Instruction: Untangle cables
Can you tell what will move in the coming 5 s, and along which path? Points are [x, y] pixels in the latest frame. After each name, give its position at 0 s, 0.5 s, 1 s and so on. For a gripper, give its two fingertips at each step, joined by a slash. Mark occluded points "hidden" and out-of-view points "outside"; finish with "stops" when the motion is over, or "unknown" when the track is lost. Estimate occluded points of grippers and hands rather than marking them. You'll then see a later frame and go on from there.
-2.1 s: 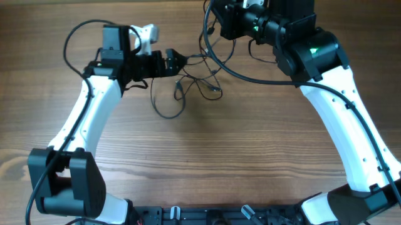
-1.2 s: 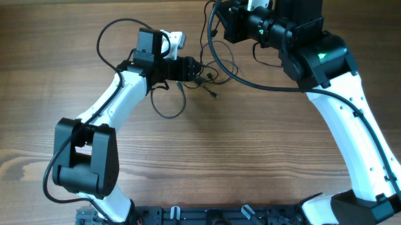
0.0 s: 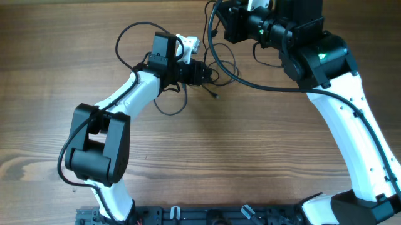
black cable with dark plugs: [212, 45] [212, 45] [204, 46] [197, 45] [194, 49] [195, 58] [195, 66] [195, 71] [192, 73] stops
short thin black cable: [175, 92] [175, 92] [173, 92] [171, 85] [171, 79] [172, 76] [174, 73] [171, 73] [164, 81] [160, 86] [160, 86]
black USB cable: [217, 71] [217, 71] [206, 69] [198, 60] [197, 60] [199, 68] [201, 76] stops
robot's left gripper: [202, 70]/[212, 72] [201, 73]/[210, 74] [198, 72]/[198, 72] [190, 51]/[190, 51] [190, 52]/[190, 52] [195, 51]/[195, 51] [181, 41]/[181, 41] [173, 32]/[174, 33] [161, 23]/[162, 24] [136, 29]/[144, 29] [114, 36]/[124, 34]
robot's right gripper: [214, 9]/[215, 9] [216, 8]/[217, 8] [219, 9]/[220, 9] [251, 13]/[251, 13] [251, 34]/[252, 34] [212, 50]/[234, 48] [204, 58]/[223, 54] [210, 56]/[233, 54] [211, 49]/[235, 48] [192, 59]/[217, 56] [173, 71]/[195, 64]

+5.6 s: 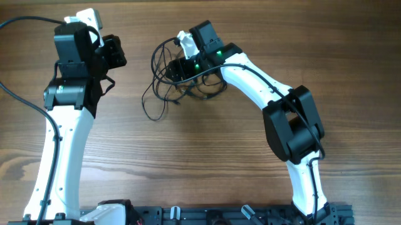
black cable with dark plugs: [191, 74] [191, 74] [191, 74] [200, 63] [221, 57] [252, 66] [240, 74] [200, 56] [185, 41] [229, 53] [224, 54]
short thin black cable: [160, 86] [160, 86] [160, 86] [180, 72] [202, 82] [239, 99] [242, 110] [217, 103] [170, 88] [179, 83] [179, 83]
black USB cable: [200, 79] [200, 79] [200, 79] [206, 77] [225, 85] [258, 90] [260, 91] [217, 84] [192, 71] [214, 80] [216, 81]
robot's left gripper: [108, 42]/[118, 39] [110, 43]/[120, 40] [111, 43]/[121, 41] [115, 49]/[125, 47] [124, 53]/[135, 50] [143, 54]/[153, 53] [145, 54]/[156, 53] [143, 55]/[153, 54] [143, 56]/[153, 55] [144, 57]/[154, 55] [177, 60]/[190, 62]
robot's right gripper: [166, 75]/[184, 68] [158, 74]/[170, 69] [165, 72]/[166, 72] [194, 36]/[194, 36] [230, 23]/[230, 23] [265, 8]/[265, 7] [202, 46]/[202, 45] outside [219, 9]/[220, 9] [268, 22]/[268, 22] [249, 21]/[249, 21]

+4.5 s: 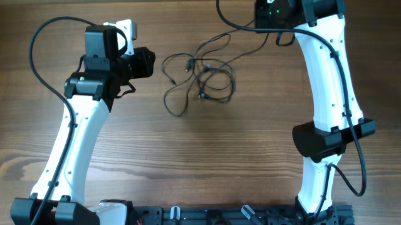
black cable with dark plugs: [229, 53] [224, 54] [218, 54] [216, 53] [216, 53] [216, 52] [214, 49] [211, 44] [236, 55] [244, 60] [230, 64]
short thin black cable: [179, 83] [179, 83] [179, 83] [179, 83] [179, 83] [182, 86] [170, 79] [146, 63] [124, 64] [123, 66] [149, 71]
black USB cable: [214, 80] [216, 81] [216, 81] [216, 81] [216, 81] [216, 80] [208, 74] [196, 64] [188, 59] [191, 58] [191, 58]
robot's left gripper: [144, 57]/[154, 55] [177, 60]/[190, 62] [201, 61]/[211, 66] [197, 68]/[208, 72] [196, 70]/[206, 73] [201, 76]/[202, 76] [184, 61]/[184, 61] [134, 48]/[134, 48] [108, 40]/[108, 40] [111, 41]/[112, 41] [151, 44]/[151, 44]
robot's right gripper: [268, 22]/[268, 22] [249, 21]/[249, 21] [226, 29]/[226, 29] [220, 31]/[220, 31] [219, 31]/[220, 31] [219, 29]/[219, 29] [241, 23]/[242, 22] [269, 16]/[269, 16] [296, 29]/[297, 29] [298, 37]/[298, 37] [252, 39]/[252, 39]

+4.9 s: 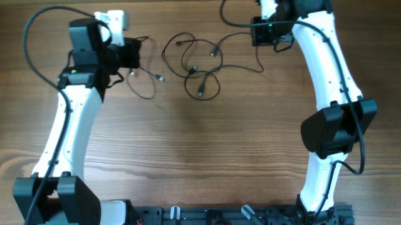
black cable with dark plugs: [229, 64] [231, 64] [230, 63] [230, 63] [235, 49] [254, 34] [236, 31] [232, 30] [235, 35] [243, 41] [264, 42]
short thin black cable: [144, 71] [168, 70] [167, 69] [166, 68] [167, 68] [173, 71] stops
black USB cable: [191, 58] [191, 58] [191, 58] [191, 58] [196, 60] [217, 70] [217, 70] [220, 70] stops
robot's left gripper: [141, 43]/[142, 43] [165, 44]/[166, 44] [154, 46]/[155, 47] [133, 49]/[134, 49] [136, 49]/[138, 49] [140, 50]/[142, 50] stops
robot's right gripper: [254, 40]/[254, 40] [266, 33]/[266, 34] [265, 35]/[265, 35] [257, 34]/[257, 34] outside outside [251, 1]/[251, 1] outside outside outside outside

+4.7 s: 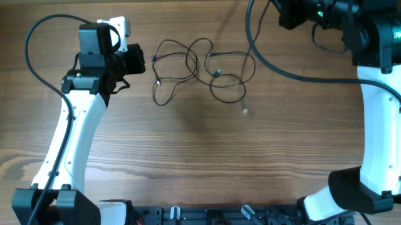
black cable with dark plugs: [246, 44] [276, 40] [307, 37] [343, 43] [384, 65] [374, 15] [380, 27] [380, 32] [381, 35] [382, 38] [382, 39]
robot's left gripper: [141, 52]/[142, 52] [140, 52]/[142, 52] [140, 52]/[142, 52] [141, 52]/[142, 52] [142, 51]/[144, 51] [142, 56]/[145, 55] [142, 56]/[145, 56] [144, 57]/[153, 56] [143, 58]/[155, 57] [142, 60]/[156, 59] [142, 64]/[155, 63]
robot's right gripper: outside [302, 12]/[303, 12] [324, 7]/[325, 7] outside outside outside outside [400, 24]/outside [386, 33]/outside [389, 3]/outside [376, 24]/outside

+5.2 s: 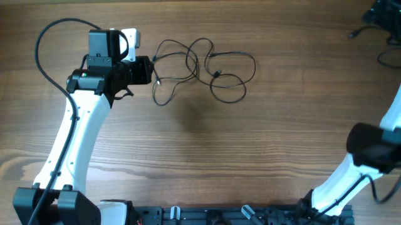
black USB cable: [222, 71] [222, 71] [222, 71] [222, 71] [222, 71] [222, 71] [222, 71] [221, 71] [216, 72] [228, 74] [253, 77]
robot's left gripper: [141, 66]/[152, 66] [118, 59]/[131, 58] [112, 59]/[125, 58] [117, 59]/[131, 58] [127, 59]/[141, 61] [129, 61]/[142, 63] [130, 61]/[144, 63] [131, 61]/[144, 63] stops
robot's right gripper: [369, 15]/outside [309, 19]/[348, 29] [274, 27]/[312, 36] [248, 48]/[282, 52] [242, 69]/[272, 74] [235, 77]/[261, 87] [233, 73]/[256, 84] [238, 79]/[246, 83] [232, 77]/[232, 77] [248, 48]/[248, 48] [273, 20]/[273, 21]

